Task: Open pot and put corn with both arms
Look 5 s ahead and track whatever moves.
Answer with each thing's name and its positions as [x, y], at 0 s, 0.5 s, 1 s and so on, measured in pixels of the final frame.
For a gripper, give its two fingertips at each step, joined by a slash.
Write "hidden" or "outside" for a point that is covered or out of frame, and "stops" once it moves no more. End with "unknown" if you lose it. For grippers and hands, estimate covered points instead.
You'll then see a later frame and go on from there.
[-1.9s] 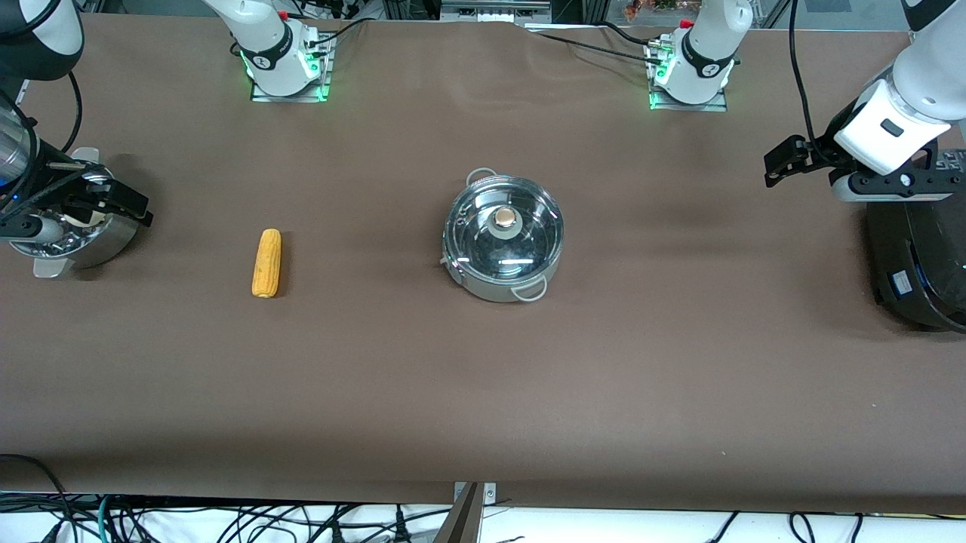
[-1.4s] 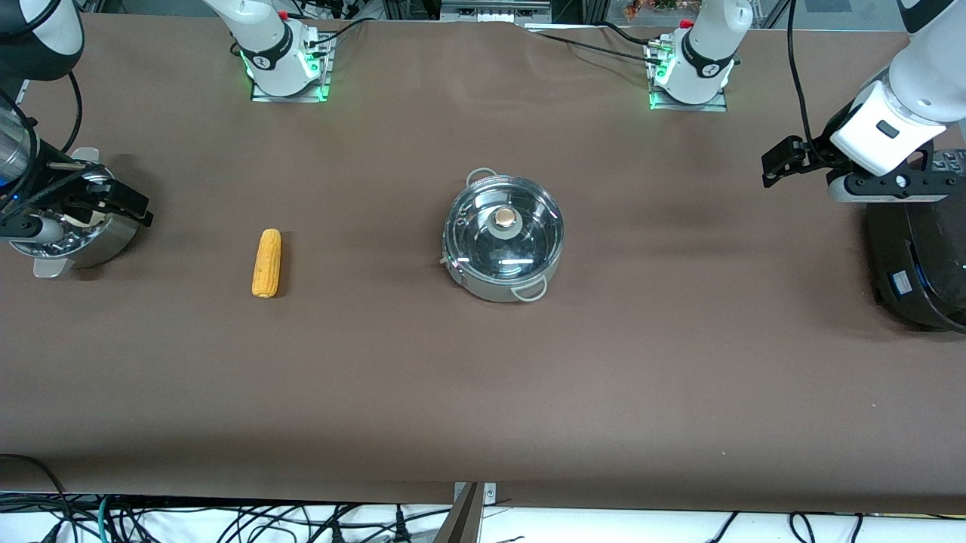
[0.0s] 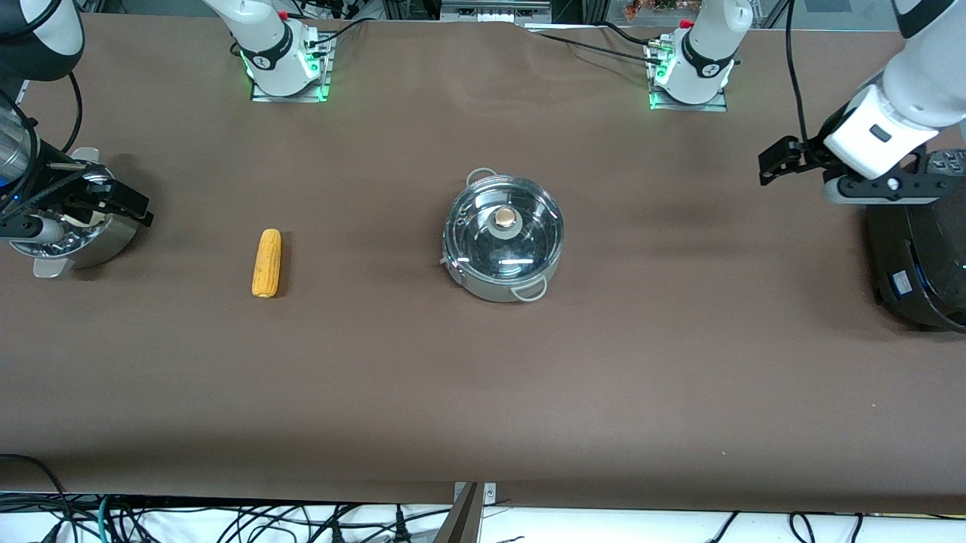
glass pot lid with knob: [504, 228] [504, 228] [504, 228] [504, 228] [504, 228] [504, 228] [504, 228] [505, 227] [516, 225] [616, 254] [662, 263]
robot's left gripper: [764, 178]/[823, 178] [667, 173]/[720, 183] [565, 186]/[617, 193] [484, 202]/[532, 207] [479, 214]/[524, 219] [480, 215]/[523, 221] [491, 219]/[516, 223] [492, 220]/[516, 223] [500, 209]/[526, 213] [602, 242]/[629, 249] [680, 250]/[705, 259]
robot's right gripper: [92, 218]/[148, 221] [92, 218]/[148, 221] [93, 218]/[148, 221] [93, 218]/[148, 221] [93, 218]/[148, 221] [93, 218]/[148, 221] [93, 218]/[148, 221] [111, 227]/[164, 229] [185, 259]/[231, 261] [224, 262]/[265, 265] [236, 256]/[275, 258]

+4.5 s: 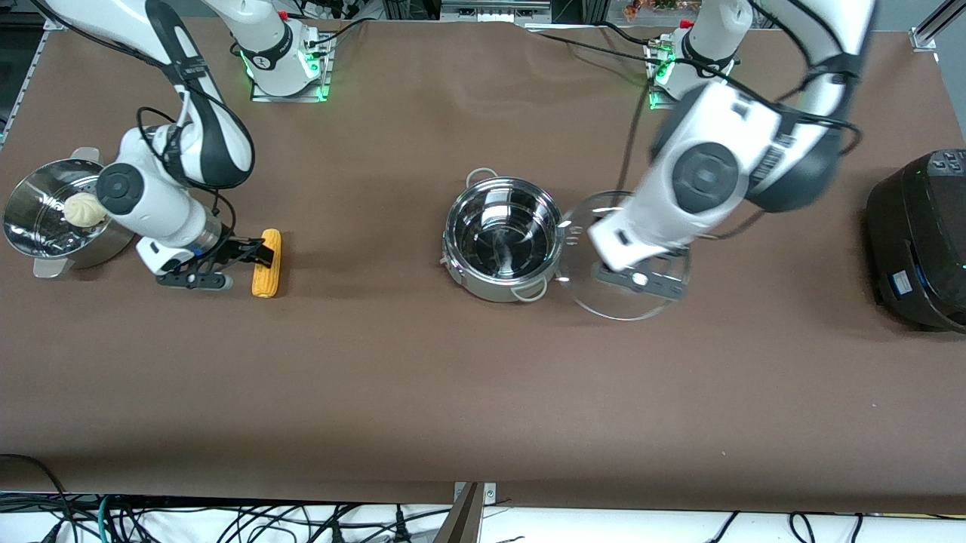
glass pot lid with knob: [623, 256] [665, 264] [706, 271] [711, 276] stops
yellow corn cob: [267, 262] [267, 262] [267, 262] [266, 264] [264, 265] [299, 261] [345, 256] [413, 244] [478, 234] [499, 230] [503, 228]
robot's left gripper: [609, 243]/[636, 250] [683, 250]/[708, 259] [705, 260]/[727, 270] [715, 271]/[735, 281] [712, 272]/[732, 281] [717, 268]/[758, 285] [759, 240]/[810, 253] [815, 192]/[878, 206] [817, 192]/[880, 204] [804, 189]/[862, 193] [796, 187]/[854, 188]
robot's right gripper: [226, 261]/[266, 264] [237, 256]/[275, 258] [246, 255]/[282, 257] [260, 256]/[277, 257] [260, 258]/[273, 258] [260, 261]/[275, 262] [315, 255]/[330, 256] [407, 235]/[422, 236] [478, 219]/[493, 220] [491, 218]/[505, 219] [496, 213]/[510, 214]

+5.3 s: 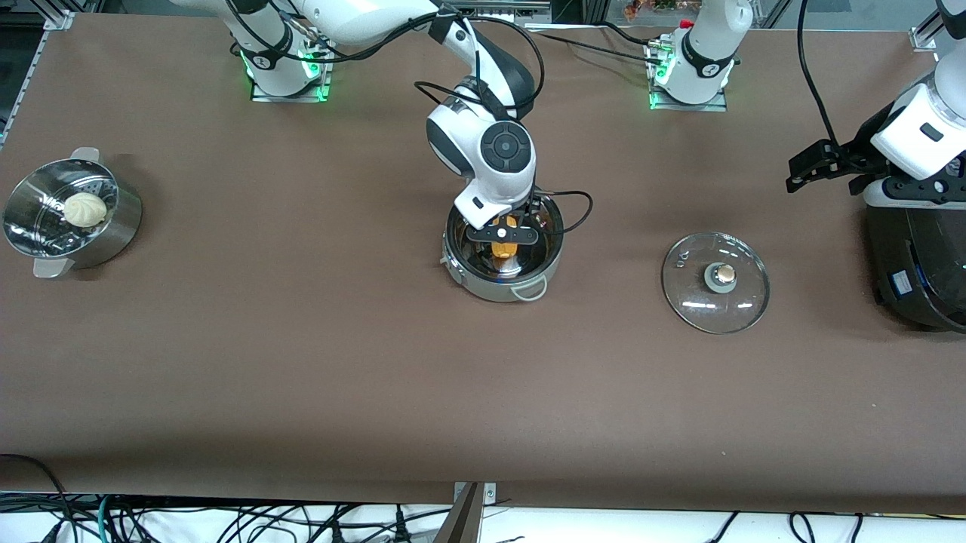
robot's right gripper: [497, 213]/[511, 214] [496, 215]/[510, 216] [483, 212]/[522, 216] [484, 214]/[525, 218] [460, 227]/[504, 234] [403, 250]/[449, 260] [333, 254]/[382, 265] [272, 262]/[323, 271] [205, 265]/[254, 276] [137, 240]/[191, 248] [86, 202]/[142, 209]

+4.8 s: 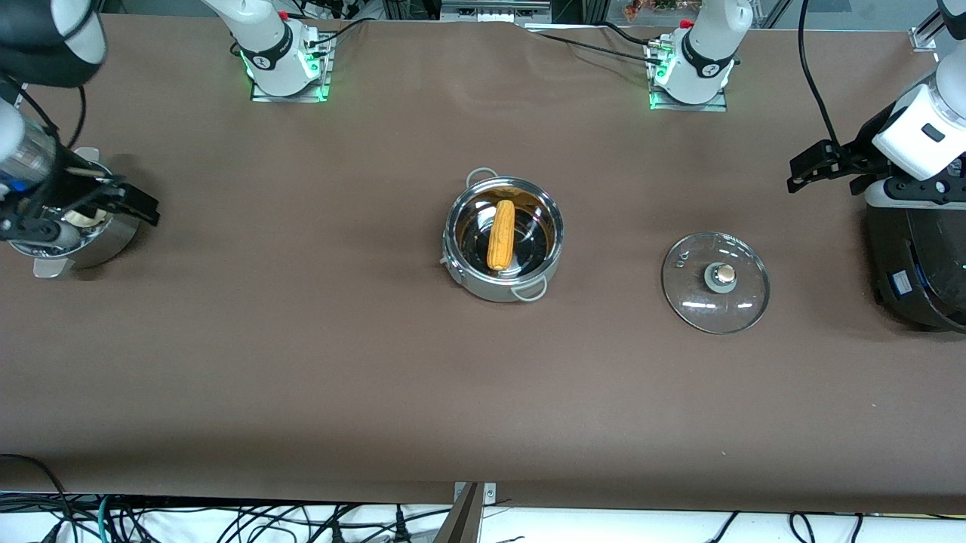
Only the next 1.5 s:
robot's right gripper: [99, 214]/[155, 221] [73, 188]/[130, 197] [83, 194]/[138, 202] [84, 195]/[139, 203]

